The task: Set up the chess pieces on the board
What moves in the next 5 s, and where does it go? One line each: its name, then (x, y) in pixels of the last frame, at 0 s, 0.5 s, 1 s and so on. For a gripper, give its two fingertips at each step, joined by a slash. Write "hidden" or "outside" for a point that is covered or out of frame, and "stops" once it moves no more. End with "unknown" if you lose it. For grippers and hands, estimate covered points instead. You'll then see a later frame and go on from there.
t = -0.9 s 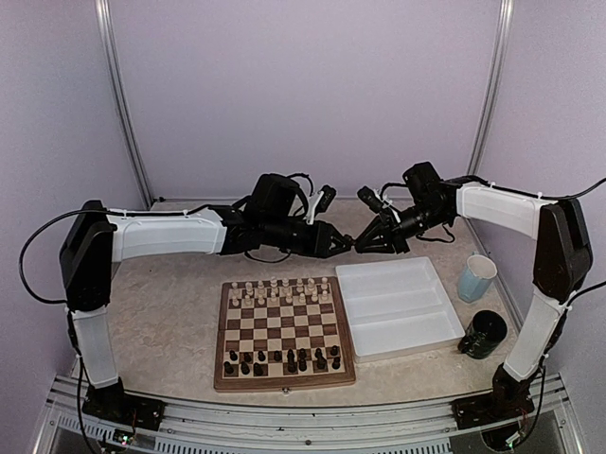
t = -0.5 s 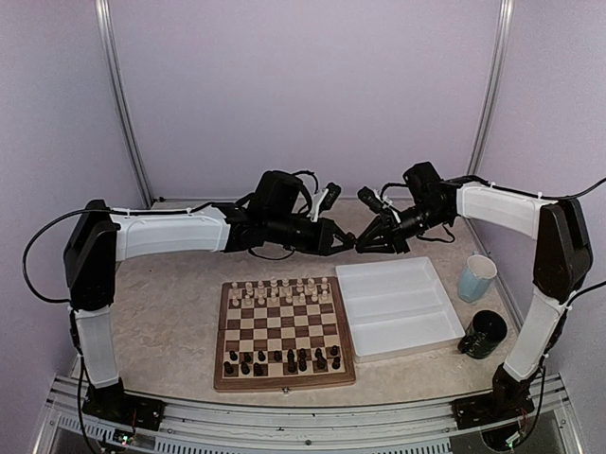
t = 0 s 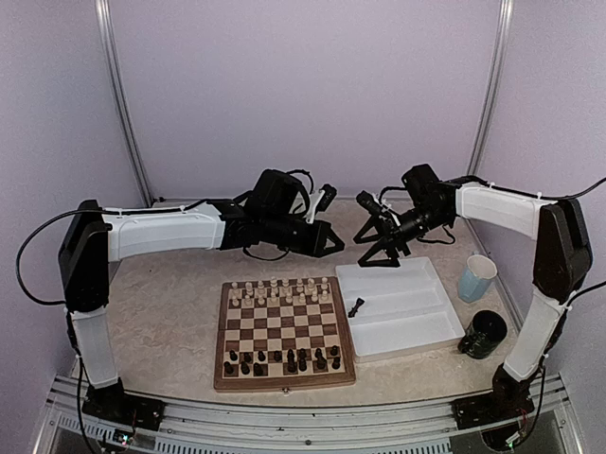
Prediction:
black chess piece: (356, 307) (363, 342) (358, 342) (361, 342) (364, 342) (362, 343) hidden (364, 343) hidden hidden hidden
robot's left gripper: (342, 247)/(343, 247) (313, 251)/(315, 251) (296, 238)/(313, 243) (273, 217)/(292, 219) (255, 218)/(275, 219) (250, 222)/(270, 223) (249, 226)/(269, 227) (250, 228)/(269, 229) (250, 229)/(270, 229) (250, 229)/(270, 229) (257, 228)/(276, 229)
robot's right gripper: (361, 263)/(356, 241) (379, 283)/(382, 259) (397, 194)/(401, 179) (370, 234)/(371, 204) (370, 253)/(367, 242) (376, 320)/(367, 312) (375, 344)/(364, 337) (371, 339)/(360, 331) (373, 346)/(360, 338) (373, 344)/(364, 337) (366, 308)/(363, 303)

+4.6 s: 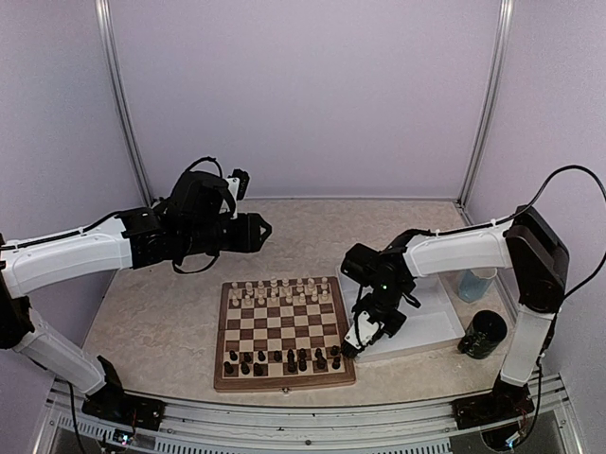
black chess piece: hidden hidden (347, 256) (347, 255) (341, 262) (312, 302) (284, 348) (279, 358) (276, 364) stops
robot's left gripper: (250, 229)/(270, 230) (269, 227)/(288, 228) (318, 248)/(335, 251) (339, 247)/(353, 249) (343, 249)/(346, 250) (308, 284)/(313, 286) (280, 341)/(284, 344) (279, 352)/(282, 355) (276, 354)/(280, 358) (276, 354)/(282, 360) (273, 331)/(288, 345)
robot's right gripper: (372, 341)/(367, 338) (361, 287)/(359, 283) (350, 262)/(349, 259) (349, 263)/(348, 259) (352, 266)/(348, 258) (363, 271)/(360, 260) (362, 276)/(359, 262) (363, 281)/(359, 260) (364, 282)/(359, 261) (364, 282)/(359, 261) (364, 273)/(359, 252)

